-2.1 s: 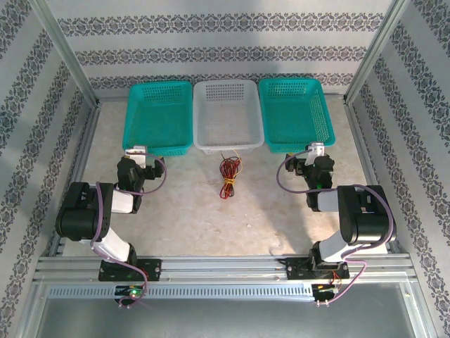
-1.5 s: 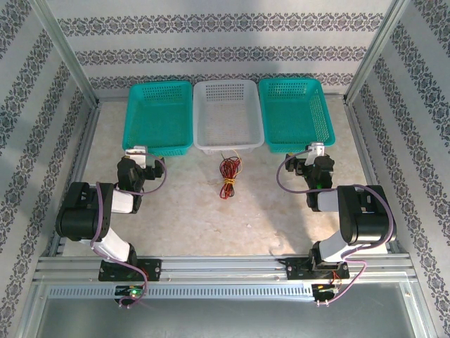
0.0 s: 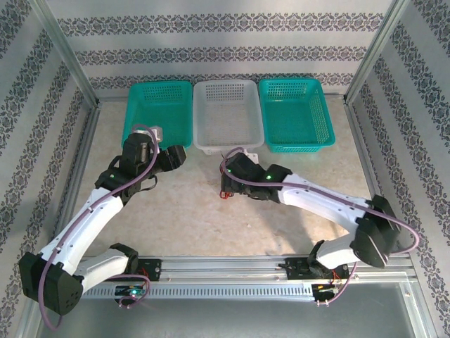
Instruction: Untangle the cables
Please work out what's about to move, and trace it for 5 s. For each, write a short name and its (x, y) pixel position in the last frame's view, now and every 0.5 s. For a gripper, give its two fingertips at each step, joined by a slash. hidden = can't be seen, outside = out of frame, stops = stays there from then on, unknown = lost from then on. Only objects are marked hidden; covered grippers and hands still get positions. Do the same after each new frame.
red cable: (228, 175) (227, 183) (226, 191) (226, 193) (225, 171) (225, 149) (233, 187) (236, 202) (236, 203) (233, 181) (225, 142)
black cable: (229, 173) (228, 182) (227, 190) (226, 192) (224, 169) (223, 146) (230, 185) (233, 200) (234, 201) (231, 180) (224, 145)
yellow cable: (230, 180) (229, 186) (227, 192) (226, 193) (227, 173) (227, 153) (228, 184) (228, 197) (228, 198) (228, 175) (227, 136)
yellow cable: (234, 168) (232, 179) (230, 189) (227, 192) (222, 168) (218, 143) (230, 182) (234, 198) (235, 198) (232, 178) (226, 144)
robot's left gripper: (169, 154)/(183, 151) (176, 162)/(189, 159) (178, 167)/(194, 163) (196, 169)/(207, 166) (203, 168)/(206, 162) (213, 159)/(211, 146) (203, 164)/(206, 149) (187, 187)/(200, 173) (171, 198)/(181, 182) (177, 184)/(187, 168) (205, 141)/(210, 142)
robot's right gripper: (229, 180)/(251, 182) (234, 181)/(241, 182) (233, 181)/(233, 181) (226, 172)/(226, 171) (228, 153)/(228, 153) (223, 118)/(223, 118) (226, 137)/(245, 132) (227, 189)/(244, 181) (213, 196)/(228, 185) (225, 177)/(225, 177) (238, 116)/(239, 116)

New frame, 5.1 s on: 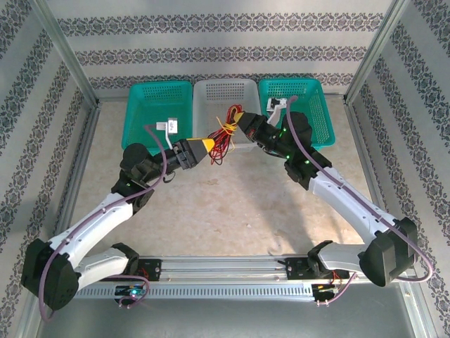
red cable: (224, 134) (222, 130) (217, 130) (214, 134) (212, 139) (210, 145) (208, 151) (207, 154) (209, 147) (212, 138) (218, 144)
black cable: (223, 138) (221, 135) (217, 134) (214, 137) (212, 142) (210, 148) (208, 154) (207, 157) (209, 149) (214, 139) (219, 144)
yellow cable: (227, 128) (226, 124) (220, 125) (215, 127) (212, 132) (211, 137) (209, 143) (208, 146) (209, 139) (215, 129) (223, 131)
yellow cable: (225, 137) (224, 134) (219, 133) (216, 136) (215, 142) (213, 148) (212, 154) (211, 157) (212, 151) (217, 143) (222, 148)
robot's left gripper: (208, 140)/(213, 142) (197, 139)/(209, 148) (211, 140)/(221, 150) (217, 140)/(218, 142) (201, 141)/(204, 142) (206, 151)/(209, 152) (210, 155)/(212, 156) (210, 157)/(212, 159) (209, 150)/(211, 151) (214, 142)/(215, 143) (220, 145)/(219, 146)
robot's right gripper: (236, 117)/(236, 117) (234, 113)/(234, 113) (227, 111)/(227, 111) (223, 114)/(223, 114) (229, 117)/(244, 123) (198, 134)/(207, 133) (199, 131)/(207, 130) (197, 129)/(201, 129) (206, 134)/(207, 134) (252, 130)/(252, 130) (229, 118)/(229, 118)

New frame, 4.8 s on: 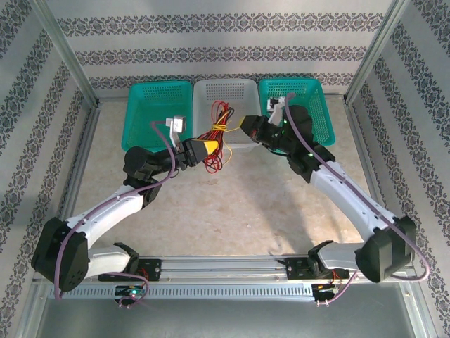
red cable: (216, 140) (222, 149) (224, 156) (221, 154) (216, 152) (218, 152) (221, 152) (223, 151) (214, 148) (208, 146) (218, 150)
black cable: (217, 140) (223, 149) (224, 157) (221, 155) (216, 153) (218, 153) (222, 153) (223, 153) (214, 149) (209, 147) (219, 152)
yellow cable: (221, 128) (226, 135) (226, 142) (224, 141) (228, 141) (231, 138) (233, 133) (235, 130) (231, 130) (230, 130) (239, 132)
yellow cable: (220, 144) (225, 154) (224, 158) (221, 156) (216, 152) (218, 153) (222, 155) (224, 155) (215, 150) (210, 147) (220, 153)
robot's left gripper: (218, 143)/(217, 143) (224, 155)/(223, 156) (223, 162)/(224, 164) (217, 159)/(219, 160) (209, 153)/(211, 154) (206, 154)/(207, 154) (212, 148)/(211, 149) (225, 159)/(225, 159) (214, 158)/(216, 159) (206, 149)/(207, 150) (216, 153)/(216, 154)
robot's right gripper: (240, 122)/(241, 122) (222, 104)/(223, 104) (225, 98)/(225, 98) (221, 115)/(222, 115) (253, 136)/(253, 136) (276, 144)/(277, 144) (267, 135)/(267, 135) (240, 76)/(240, 76) (223, 69)/(223, 69) (298, 112)/(298, 113) (289, 107)/(289, 107)

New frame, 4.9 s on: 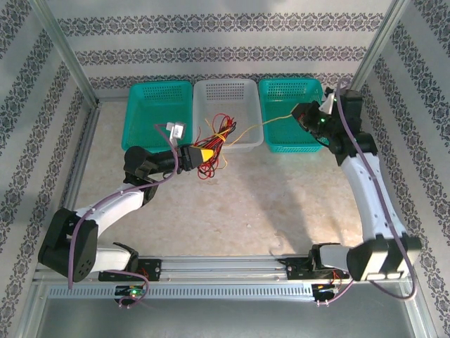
red cable: (214, 146) (231, 165) (231, 163) (222, 151) (200, 165) (205, 176) (222, 195) (227, 205) stops
black cable: (215, 148) (233, 167) (231, 163) (223, 153) (201, 166) (205, 179) (220, 195) (224, 202) stops
yellow cable: (238, 132) (246, 134) (246, 121) (267, 117) (335, 128) (354, 127) (324, 140) (262, 160) (250, 156) (243, 153) (240, 150)
yellow cable: (217, 150) (233, 167) (231, 163) (222, 151) (201, 162) (208, 173) (222, 189) (224, 195) stops
robot's left gripper: (213, 151)/(213, 152) (230, 171)/(230, 173) (229, 168)/(230, 170) (217, 159)/(219, 160) (210, 163)/(212, 164) (194, 185)/(196, 185) (204, 182)/(223, 186) (193, 144)/(213, 157) (230, 155)/(239, 170) (232, 158)/(241, 171) (235, 166)/(235, 166)
robot's right gripper: (293, 110)/(293, 111) (267, 63)/(267, 63) (260, 45)/(260, 45) (330, 56)/(331, 57) (407, 78)/(407, 78) (426, 58)/(426, 58) (371, 72)/(371, 72) (303, 85)/(304, 85) (265, 80)/(265, 80) (262, 67)/(262, 67) (260, 65)/(260, 65)

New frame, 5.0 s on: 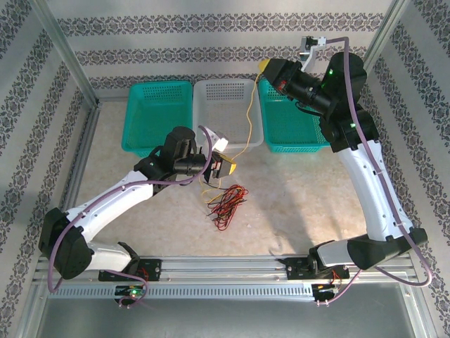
yellow cable: (240, 150) (220, 129) (154, 88) (155, 99) (156, 110) (156, 116) stops
yellow cable: (224, 195) (224, 195) (224, 195) (224, 195) (224, 195) (224, 195) (224, 195) (225, 191) (228, 183) (231, 181) (232, 178)
robot's left gripper: (235, 166)/(235, 166) (217, 146)/(218, 146) (156, 92)/(156, 92) (158, 103)/(162, 100) (151, 121)/(167, 108) (164, 138)/(177, 133) (196, 186)/(207, 185) (199, 176)/(202, 176) (211, 145)/(211, 145) (222, 137)/(222, 137) (222, 137)/(222, 137)
robot's right gripper: (260, 65)/(260, 65) (269, 81)/(280, 92) (273, 137)/(285, 147) (272, 156)/(284, 165) (269, 145)/(281, 154) (248, 174)/(264, 177) (243, 185)/(259, 188) (243, 186)/(259, 189) (233, 168)/(249, 168) (220, 150)/(234, 148) (225, 147)/(225, 147)

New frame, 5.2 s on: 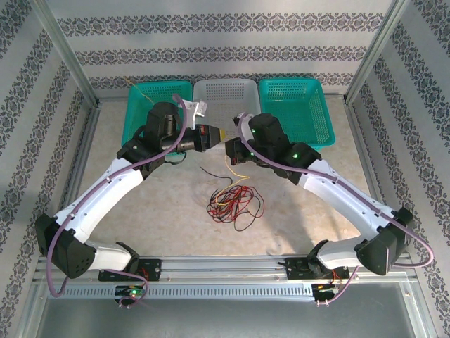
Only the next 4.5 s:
red cable: (234, 203) (236, 204) (237, 204) (238, 200) (239, 198) (239, 196) (241, 191) (245, 192) (252, 212) (252, 211)
black cable: (232, 204) (233, 204) (234, 202) (235, 198) (236, 195) (236, 194) (240, 190) (242, 193) (243, 203) (243, 203)
yellow cable: (231, 177) (233, 176) (235, 172) (239, 163) (243, 154) (247, 142) (252, 129) (260, 130) (264, 133) (266, 129)
robot's left gripper: (224, 134)/(224, 134) (224, 131)/(224, 131) (224, 132)/(224, 132) (211, 139)/(223, 141) (211, 165)/(221, 168) (230, 165)/(235, 167) (236, 167)/(236, 167) (233, 151)/(233, 151) (231, 151)/(231, 151) (229, 141)/(229, 141)
robot's right gripper: (227, 145)/(227, 145) (225, 141)/(235, 139) (228, 144)/(228, 144) (237, 137)/(237, 137) (243, 118)/(243, 118) (248, 107)/(248, 107) (261, 88)/(261, 88) (270, 100)/(278, 103) (285, 149)/(302, 155) (266, 157)/(280, 165)

